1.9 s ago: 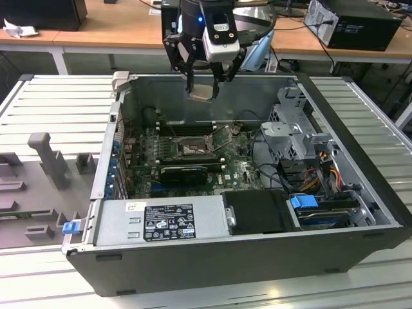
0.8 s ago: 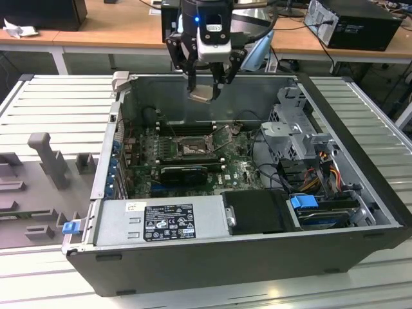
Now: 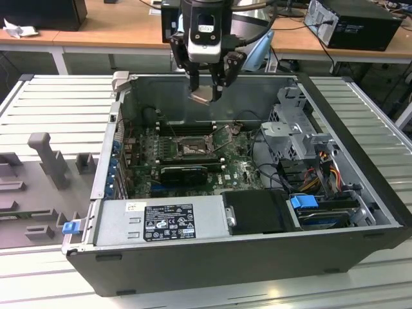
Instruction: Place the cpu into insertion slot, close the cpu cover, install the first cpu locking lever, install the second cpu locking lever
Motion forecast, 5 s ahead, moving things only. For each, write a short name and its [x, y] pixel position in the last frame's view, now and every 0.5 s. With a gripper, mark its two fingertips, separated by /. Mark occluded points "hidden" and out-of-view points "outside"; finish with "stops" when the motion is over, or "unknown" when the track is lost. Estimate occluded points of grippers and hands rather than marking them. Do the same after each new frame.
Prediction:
square silver CPU: [204, 95] [205, 95] [206, 96] [206, 96] [207, 97] [207, 97] [208, 99] [209, 101] [209, 103] [209, 105] [208, 108]
gripper: [215, 99]/[196, 91] [215, 101]/[198, 91] [215, 102]/[199, 92] [215, 103]/[201, 92] [215, 104]/[202, 92] [214, 105]/[203, 93] [213, 106]/[206, 94] [212, 108]/[207, 95] [211, 111]/[208, 97] [210, 112]/[209, 98] [209, 115]/[209, 102]

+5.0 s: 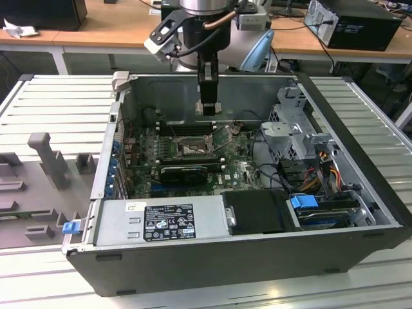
square silver CPU: [208, 108] [205, 113] [202, 117] [201, 125] [199, 130] [197, 135] [197, 136] [197, 138] stops
gripper: [209, 115]/[209, 102] [207, 120]/[204, 106] [203, 125]/[201, 111] [202, 132]/[200, 119] [200, 138]/[198, 124] [198, 143]/[196, 130] [198, 146]/[196, 132] stops

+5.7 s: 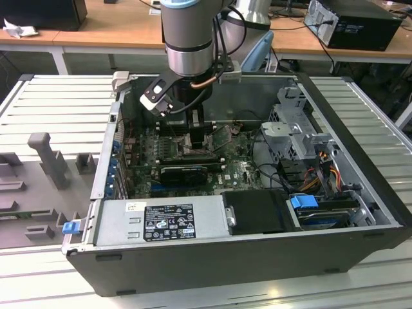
metal CPU socket cover: [220, 138] [220, 138] [220, 138] [218, 138] [215, 137] [212, 137] stops

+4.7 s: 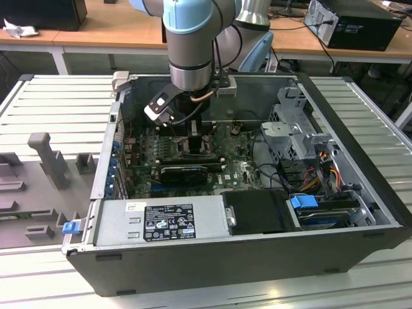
gripper: [195, 154]/[194, 141] [195, 154]/[194, 141] [195, 155]/[194, 140] [194, 153]/[193, 138] [195, 155]/[194, 140] [195, 153]/[194, 138] [195, 148]/[194, 135] [195, 145]/[195, 143] [195, 143]/[195, 143] [195, 142]/[195, 142] [199, 142]/[199, 142]

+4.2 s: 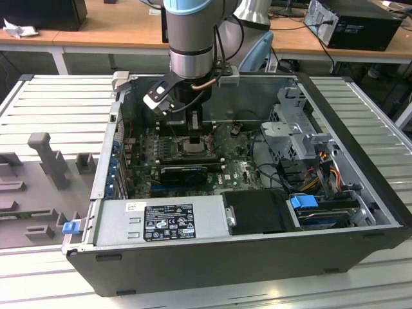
gripper: [195, 143]/[195, 143] [195, 142]/[195, 142] [202, 142]/[202, 142] [203, 141]/[203, 141] [204, 139]/[204, 139] [205, 134]/[205, 134] [207, 134]/[207, 134] [210, 133]/[210, 133] [215, 133]/[214, 132] [217, 132]/[217, 132] [218, 132]/[218, 132]

